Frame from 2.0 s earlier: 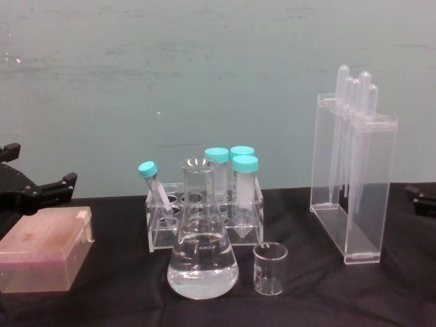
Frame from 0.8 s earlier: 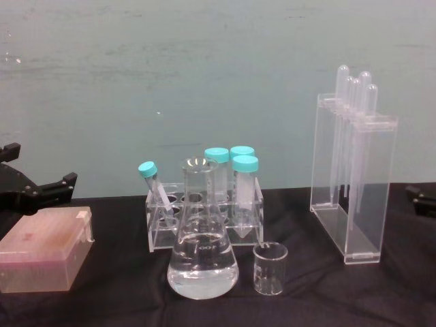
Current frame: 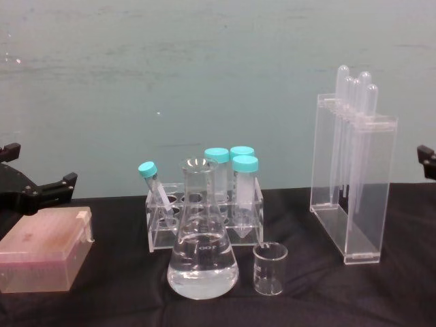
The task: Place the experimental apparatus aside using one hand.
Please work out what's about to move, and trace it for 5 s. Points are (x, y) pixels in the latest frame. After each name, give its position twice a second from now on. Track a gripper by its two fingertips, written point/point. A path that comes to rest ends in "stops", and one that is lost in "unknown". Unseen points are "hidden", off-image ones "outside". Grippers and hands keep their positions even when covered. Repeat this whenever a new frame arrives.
robot's right gripper: (424, 155)/outside (392, 138)/outside (371, 119)/outside (353, 112)/(420, 99) (343, 110)/(406, 97) (335, 111)/(396, 98) (331, 115)/(391, 103) (328, 119)/(387, 108) (326, 121)/(384, 110) stops

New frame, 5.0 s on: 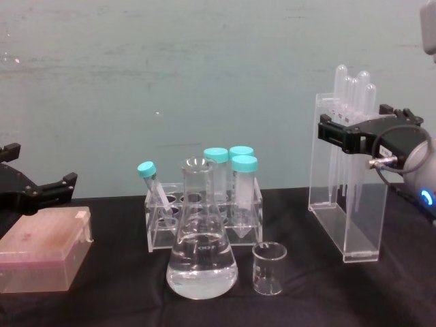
clear acrylic rack with pipettes: (351, 170) (351, 170) (350, 170) (348, 170) (347, 170) (350, 169) (358, 165) (368, 161) (378, 156) (398, 154) (416, 151)
robot's right gripper: (325, 122)/(382, 111) (325, 121)/(382, 110) (325, 121)/(382, 110) (335, 118)/(371, 112) (336, 118)/(371, 112) (337, 116)/(373, 110) (342, 113)/(378, 106) (351, 108)/(388, 101) (367, 101)/(404, 94) (390, 98)/(427, 92) (413, 95)/outside

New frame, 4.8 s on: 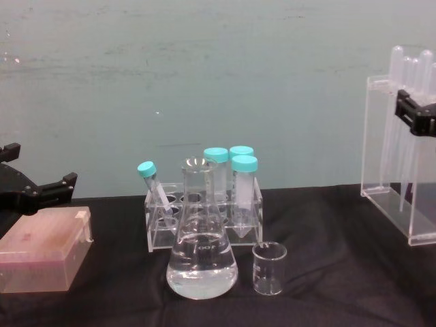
clear acrylic rack with pipettes: (409, 152) (425, 151) (429, 151) (431, 151) (431, 152) (432, 155) (432, 158) (432, 160) stops
robot's right gripper: (404, 96)/outside (426, 95)/outside outside outside outside outside outside outside outside stops

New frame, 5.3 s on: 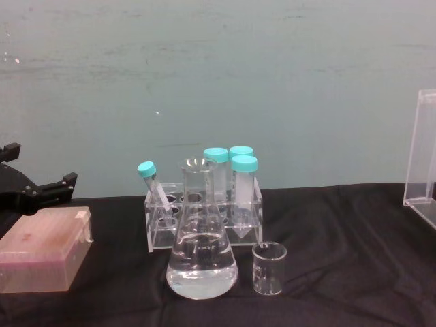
robot's right gripper: outside outside outside outside outside outside outside (394, 66)/outside (343, 111)/(385, 87) (313, 159)/(345, 132) (297, 198)/(324, 165)

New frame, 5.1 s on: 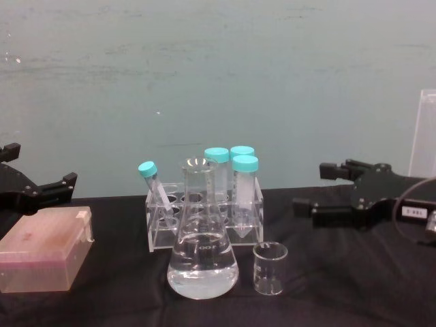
small glass beaker: (270, 268) (270, 268) (270, 268) (270, 267) (269, 267) (269, 267) (268, 267) (268, 267) (268, 267) (278, 254) (290, 237)
robot's right gripper: (296, 204)/(322, 169) (281, 228)/(305, 190) (269, 245)/(289, 204) (258, 261)/(277, 219) (254, 269)/(272, 226) (252, 274)/(270, 231) (253, 274)/(270, 231) (253, 272)/(270, 232) (256, 263)/(266, 239) (256, 262)/(266, 239) (270, 240)/(281, 218)

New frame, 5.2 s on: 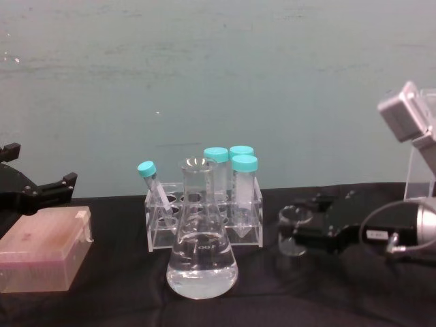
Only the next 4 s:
small glass beaker: (294, 231) (320, 202) (339, 186) (355, 184) (369, 186) (378, 188) (381, 193) (381, 196) (380, 199)
robot's right gripper: (280, 227)/(293, 207) (310, 187)/(327, 172) (327, 178)/(346, 165) (341, 176)/(363, 165) (357, 178)/(380, 168) (365, 180)/(389, 170) (370, 186)/(393, 176) (368, 190)/(391, 180) (367, 191)/(389, 182)

